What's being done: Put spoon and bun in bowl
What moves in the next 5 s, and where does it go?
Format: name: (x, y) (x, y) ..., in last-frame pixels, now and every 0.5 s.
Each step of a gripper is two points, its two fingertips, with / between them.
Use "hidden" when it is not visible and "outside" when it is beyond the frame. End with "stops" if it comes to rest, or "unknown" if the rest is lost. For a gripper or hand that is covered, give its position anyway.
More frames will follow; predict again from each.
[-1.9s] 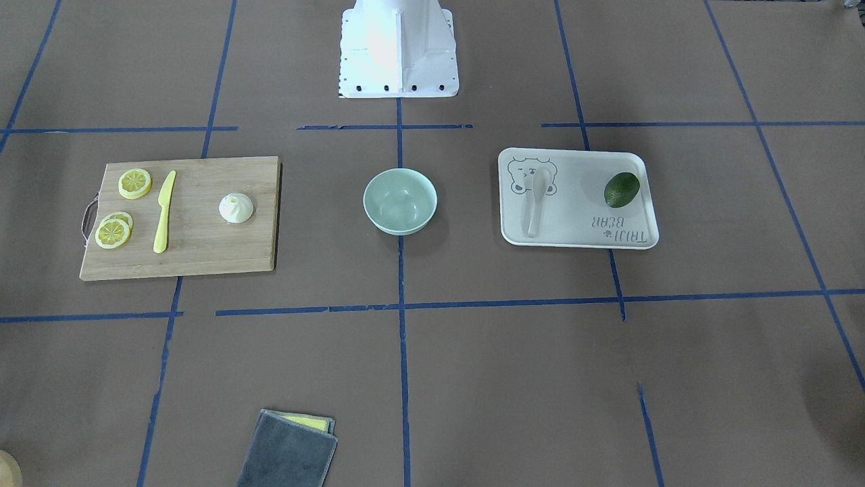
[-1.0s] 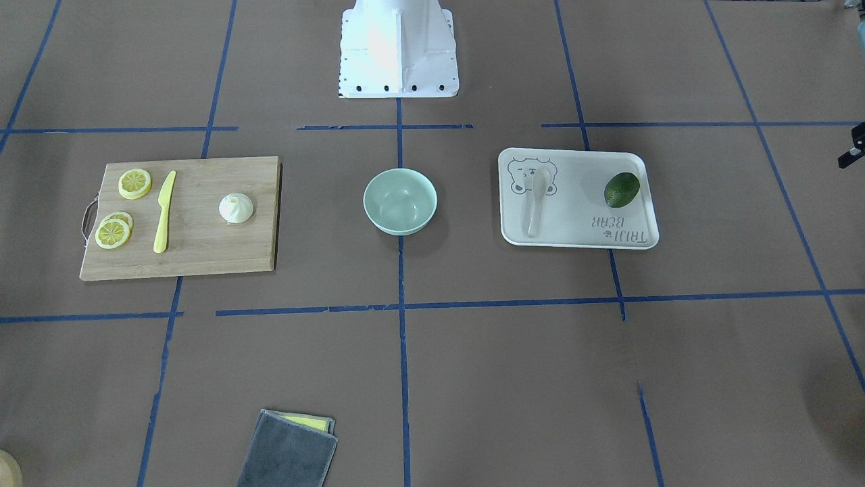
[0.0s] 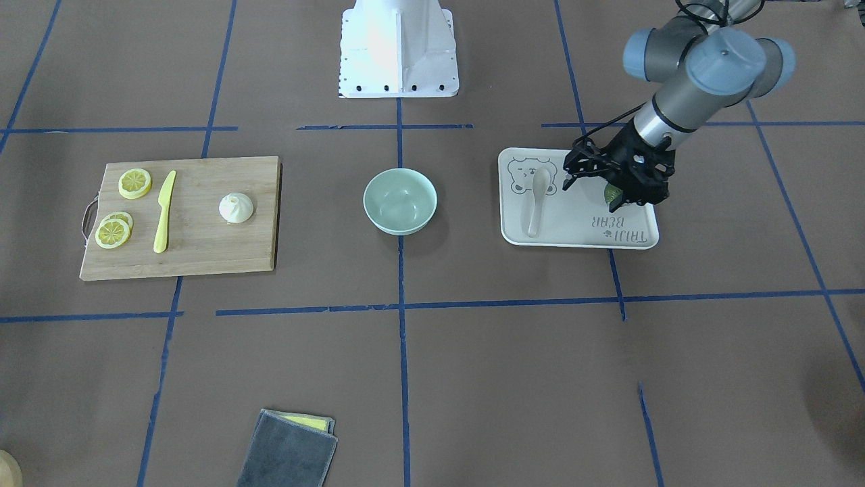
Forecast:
white spoon: (538, 202) (538, 202) (538, 202) (538, 202) (524, 200) (503, 199) (434, 203) (408, 209) (404, 216) stops
robot's left gripper: (609, 208)/(567, 188) (575, 210)/(534, 192) (561, 216)/(522, 200) (549, 215)/(527, 206) (539, 212)/(531, 210) (506, 206)/(498, 204) (431, 205)/(422, 202) (407, 211)/(398, 208) (428, 212)/(384, 196) (505, 224)/(457, 203) (547, 223)/(498, 201)
robot's right gripper: outside outside outside outside outside outside outside outside (5, 214)/outside (166, 217)/(121, 226) (248, 189)/(206, 193)

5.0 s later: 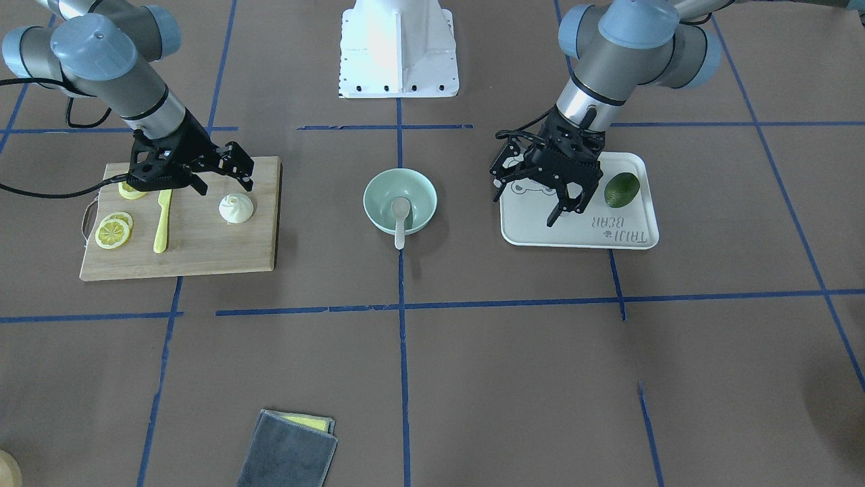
white round bun: (236, 207) (236, 207) (237, 207) (239, 208) (242, 208) (264, 206) (316, 200) (369, 194) (391, 194) stops
robot's left gripper: (547, 223)/(498, 201) (550, 223)/(501, 201) (550, 220)/(500, 198) (550, 217)/(501, 194) (554, 214)/(505, 191) (557, 211)/(507, 187) (563, 201)/(513, 176) (563, 197)/(514, 173) (568, 199)/(519, 175) (667, 211)/(617, 185) (843, 215)/(781, 192)
robot's right gripper: (249, 188)/(207, 192) (252, 196)/(210, 198) (255, 205)/(215, 206) (251, 207)/(226, 208) (250, 207)/(226, 208) (263, 207)/(255, 207) (341, 195)/(328, 195) (396, 189)/(375, 190) (406, 183)/(361, 184) (268, 202)/(220, 200) (39, 214)/outside

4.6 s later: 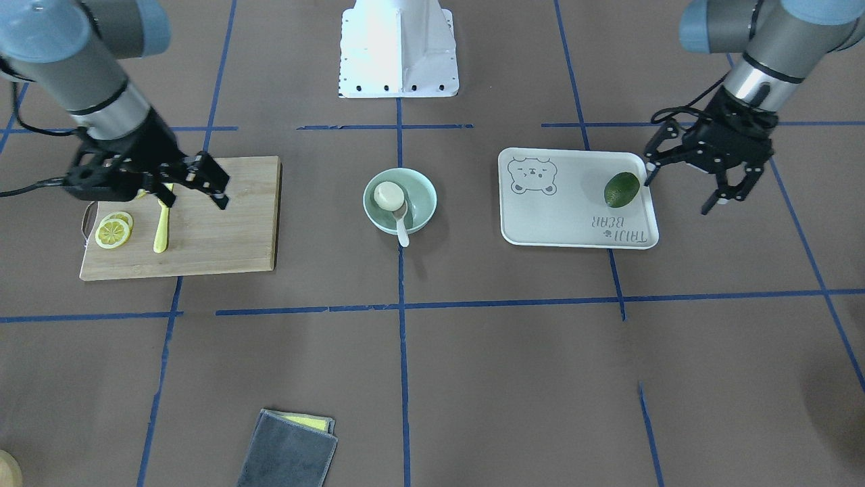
robot's left gripper: (703, 211)/(651, 186) outside/(815, 190) outside outside/(864, 147) outside/(864, 148) outside outside outside outside stops
robot's right gripper: (221, 206)/(172, 205) outside outside outside outside outside outside outside outside outside outside

